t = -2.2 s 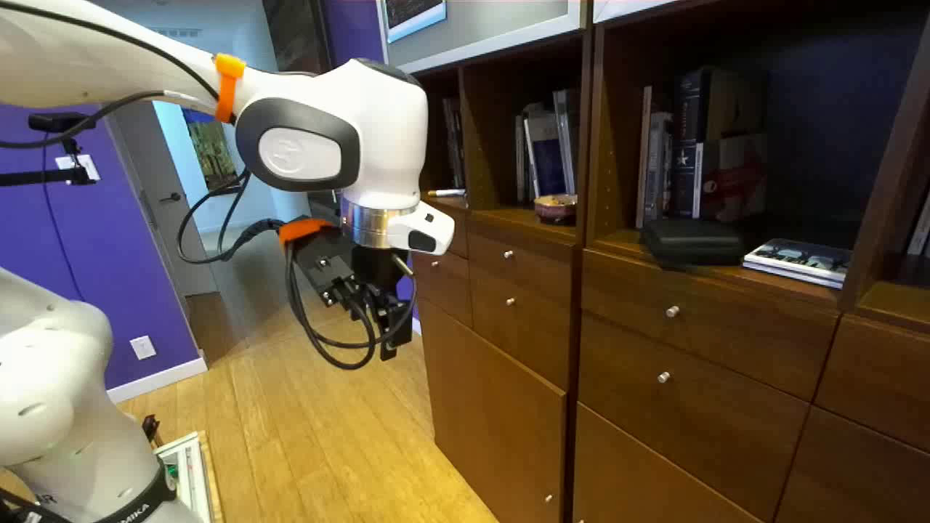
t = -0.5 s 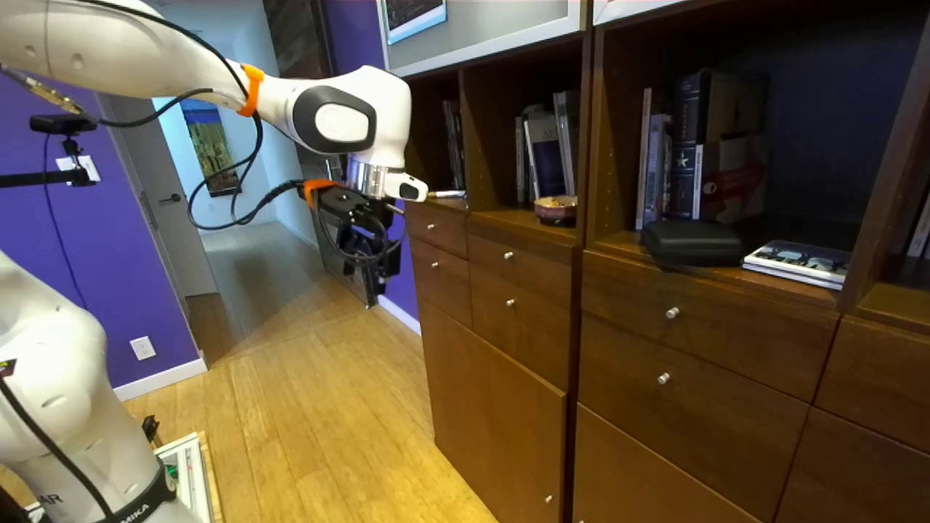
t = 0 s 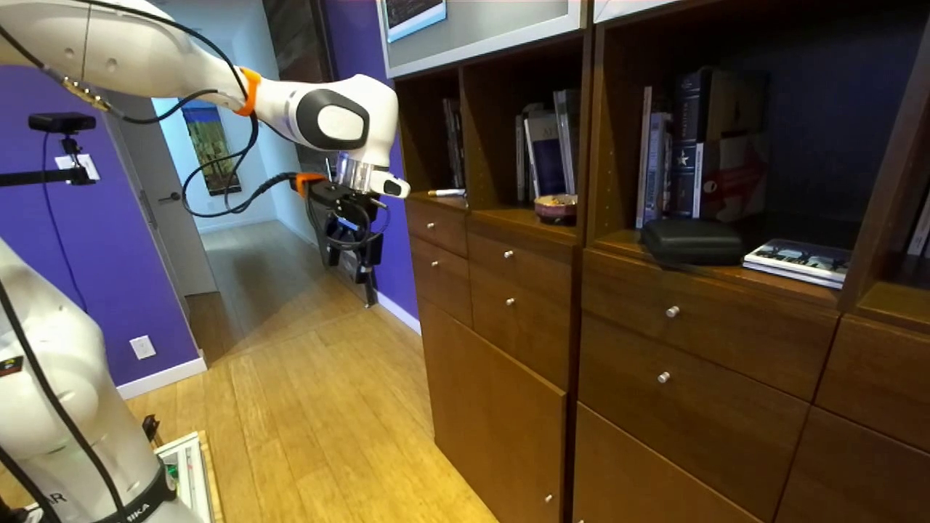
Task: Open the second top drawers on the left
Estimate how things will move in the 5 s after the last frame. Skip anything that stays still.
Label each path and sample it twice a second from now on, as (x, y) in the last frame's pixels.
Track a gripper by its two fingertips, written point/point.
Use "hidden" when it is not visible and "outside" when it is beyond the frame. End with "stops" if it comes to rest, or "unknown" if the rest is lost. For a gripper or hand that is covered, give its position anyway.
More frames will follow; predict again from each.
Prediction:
gripper: (361, 283)/(336, 267) (360, 277)/(335, 263) (350, 273)/(330, 262) (384, 272)/(366, 262) (403, 267)/(390, 256) (407, 267)/(394, 256) (423, 273)/(410, 263) (434, 267)/(422, 259) (438, 267)/(431, 261) stops

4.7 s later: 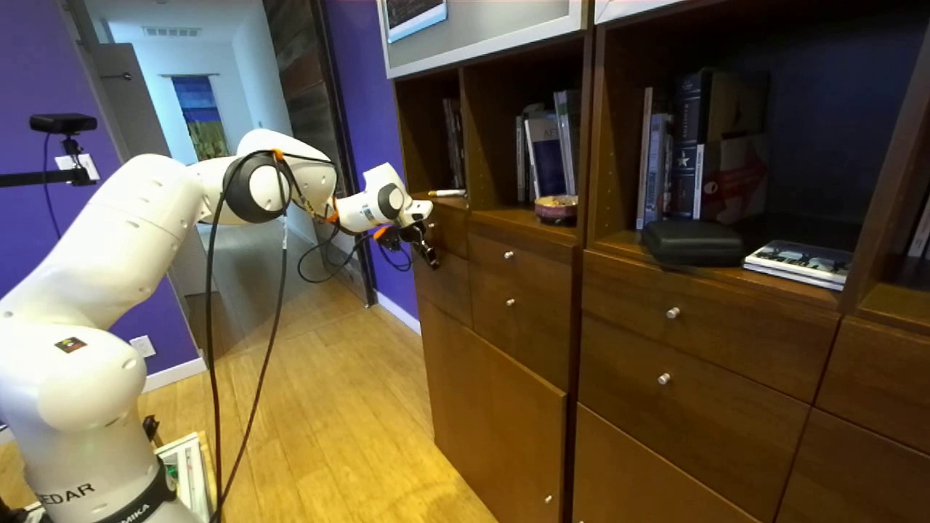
wooden drawer with orange item: (442, 280) (440, 280) (427, 286) (418, 290) (414, 292) (414, 292) (414, 292) (413, 292) (410, 293) stops
gripper: (436, 267)/(434, 265) (434, 267)/(432, 266) (407, 276)/(405, 274) (381, 280)/(379, 278) (376, 263)/(372, 258) (397, 248)/(387, 238) (410, 266)/(399, 256) (404, 274)/(393, 264) (390, 275)/(378, 265) (407, 251)/(396, 242) (419, 254)/(406, 248)

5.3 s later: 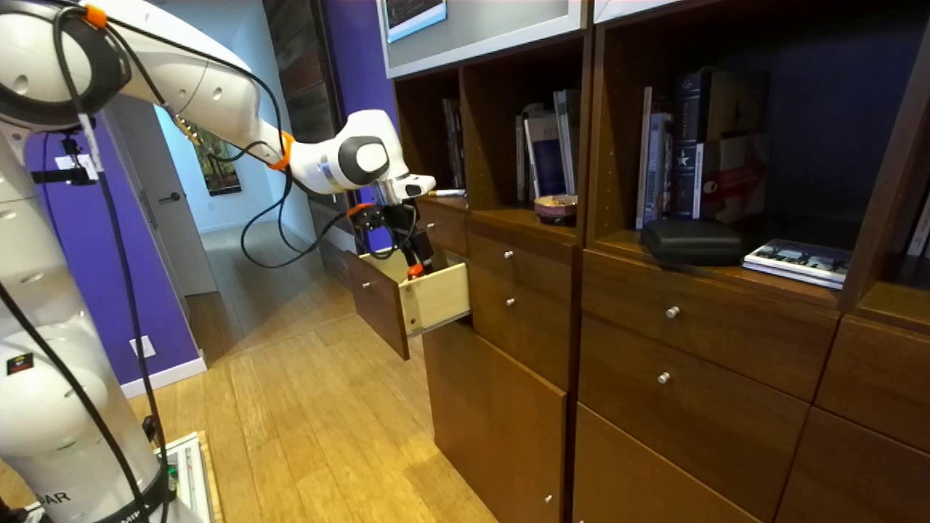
wooden drawer with bottles: (520, 321) (520, 321) (520, 321) (520, 321) (520, 321) (520, 321) (520, 321) (515, 325) (504, 334) (496, 340) (492, 342)
gripper: (430, 272)/(415, 265) (436, 274)/(421, 265) (465, 290)/(443, 280) (491, 302)/(468, 290) (504, 303)/(485, 293) (512, 307)/(497, 299) (512, 306)/(506, 303) (508, 307)/(505, 305) (482, 317)/(479, 315) (457, 328)/(454, 326) (459, 324)/(448, 315)

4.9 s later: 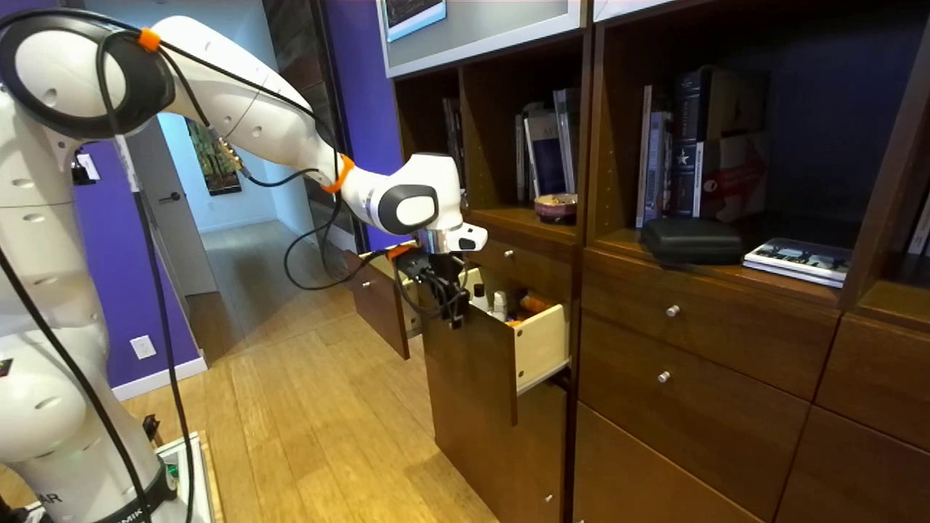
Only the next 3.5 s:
gripper: (457, 328)/(448, 320) (472, 284)/(452, 270) (486, 286)/(465, 272) (494, 295)/(473, 281) (480, 303)/(459, 289) (452, 317)/(434, 301) (447, 312)/(431, 297) (456, 270)/(439, 256)

